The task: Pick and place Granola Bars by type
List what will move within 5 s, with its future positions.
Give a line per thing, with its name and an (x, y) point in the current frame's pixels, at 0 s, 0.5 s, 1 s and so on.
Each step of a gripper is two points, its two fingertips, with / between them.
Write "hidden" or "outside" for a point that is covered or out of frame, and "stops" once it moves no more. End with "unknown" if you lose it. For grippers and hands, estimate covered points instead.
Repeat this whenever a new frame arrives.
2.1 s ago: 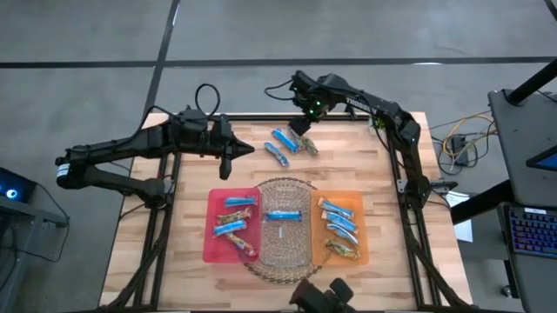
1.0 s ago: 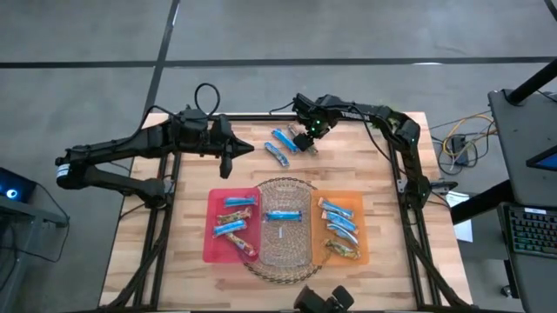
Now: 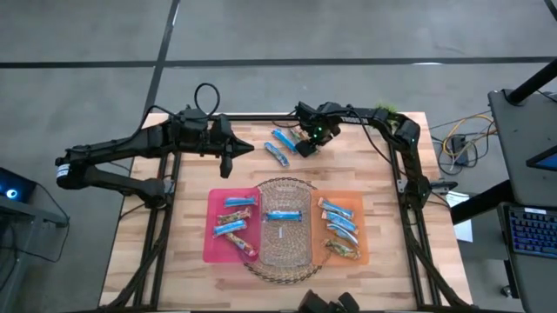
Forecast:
granola bar in clear and blue wrapper: (308, 143) (309, 143) (312, 141) (313, 139) (322, 138) (335, 162) (338, 199) (339, 237) (340, 248) (341, 252) (341, 255)
robot's right gripper: (310, 152)/(318, 147) (311, 150)/(319, 145) (314, 149)/(318, 147) (315, 148)/(317, 147) (327, 145)/(329, 143) (345, 170)/(346, 168) (351, 211)/(352, 208) (352, 240)/(353, 237) (352, 249)/(353, 244) (345, 245)/(346, 237) (325, 217)/(325, 215)

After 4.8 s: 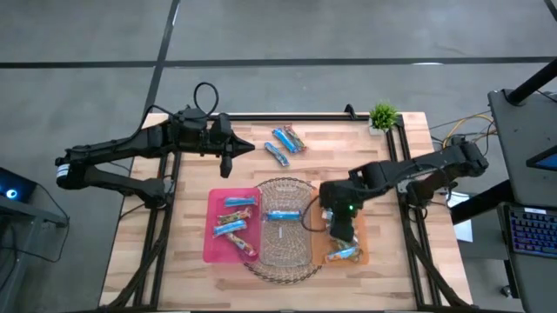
robot's left gripper: (254, 147)/(254, 147) (254, 147)/(254, 147) (254, 147)/(254, 147) (255, 149)/(255, 149) (255, 149)/(255, 149) (255, 149)/(255, 149) (254, 146)/(254, 146) (248, 129)/(248, 129) (250, 129)/(250, 129) (260, 128)/(260, 128) (275, 124)/(275, 127)
robot's right gripper: (334, 230)/(334, 225) (314, 205)/(314, 205) (303, 192)/(303, 192) (295, 188)/(295, 188) (291, 167)/(291, 167) (298, 142)/(298, 142) (309, 148)/(309, 148) (314, 149)/(314, 149) (321, 139)/(321, 139) (336, 142)/(336, 142) (335, 144)/(335, 144)

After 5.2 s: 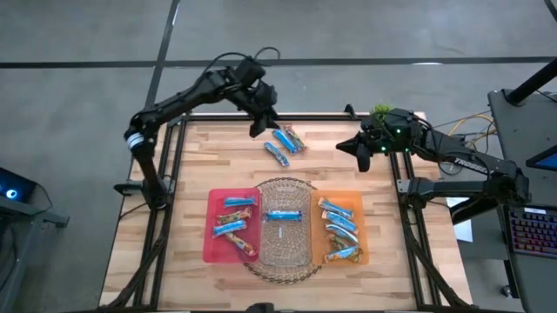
granola bar in dark blue wrapper: (277, 154) (277, 154) (277, 154) (277, 154) (277, 154) (276, 155) (274, 150) (277, 151) (288, 172) (289, 191) (285, 205)
robot's left gripper: (279, 121)/(279, 127) (277, 133)/(275, 141) (276, 142)/(272, 150) (274, 140)/(270, 147) (274, 145)/(270, 151) (272, 148)/(270, 150) (268, 145)/(268, 146) (267, 144)/(267, 146) (278, 173)/(278, 175) (279, 192)/(280, 194) (275, 200)/(275, 205)

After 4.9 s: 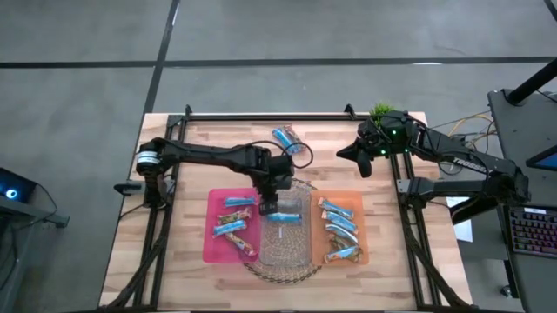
robot's left gripper: (275, 200)/(275, 204) (277, 199)/(277, 204) (286, 197)/(286, 197) (283, 176)/(283, 176) (265, 160)/(265, 160) (260, 158)/(260, 158) (260, 156)/(260, 156) (260, 156)/(260, 156) (260, 156)/(260, 156) (255, 157)/(255, 157) (246, 147)/(246, 147)
robot's right gripper: (337, 154)/(337, 154) (337, 154)/(337, 154) (337, 154)/(337, 154) (331, 151)/(331, 151) (308, 142)/(308, 142) (297, 132)/(297, 132) (294, 131)/(294, 131) (291, 134)/(291, 134) (283, 136)/(283, 136) (280, 142)/(284, 136) (286, 143)/(291, 137)

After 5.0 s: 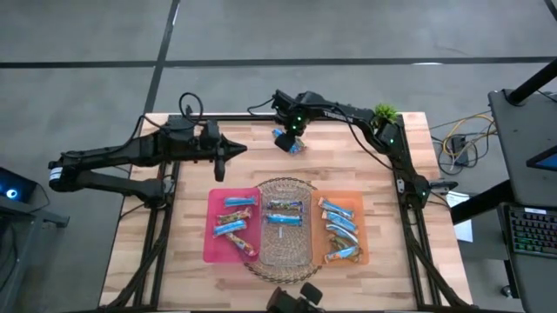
granola bar in light blue wrapper: (285, 140) (285, 140) (285, 140) (283, 140) (284, 141) (281, 135) (279, 156) (276, 176) (277, 197) (284, 210) (288, 213)
robot's right gripper: (286, 143)/(291, 137) (287, 147)/(292, 141) (291, 154)/(295, 148) (288, 152)/(292, 147) (289, 152)/(291, 150) (285, 145)/(286, 143) (283, 151)/(284, 149) (288, 184)/(289, 181) (292, 207)/(292, 204) (300, 223)/(301, 220) (307, 223)/(307, 219)

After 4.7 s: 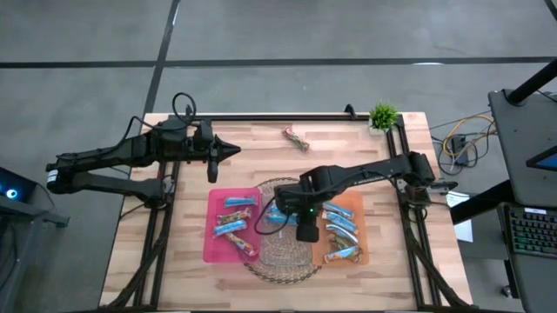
granola bar in light blue wrapper: (286, 210) (290, 214) (293, 218) (286, 224) (287, 230) (285, 239) stops
robot's left gripper: (240, 149)/(240, 149) (240, 149)/(240, 149) (240, 149)/(240, 149) (240, 149)/(240, 149) (240, 149)/(240, 149) (240, 149)/(240, 149) (240, 149)/(240, 149) (245, 148)/(245, 148) (260, 134)/(260, 134) (270, 120)/(270, 120) (284, 119)/(285, 125)
robot's right gripper: (302, 224)/(302, 221) (312, 222)/(312, 218) (308, 227)/(307, 223) (299, 230)/(297, 227) (301, 234)/(300, 231) (300, 240)/(298, 232) (293, 212)/(292, 207) (302, 172)/(302, 172) (311, 161)/(311, 161) (312, 164)/(312, 164) (313, 166)/(313, 166)

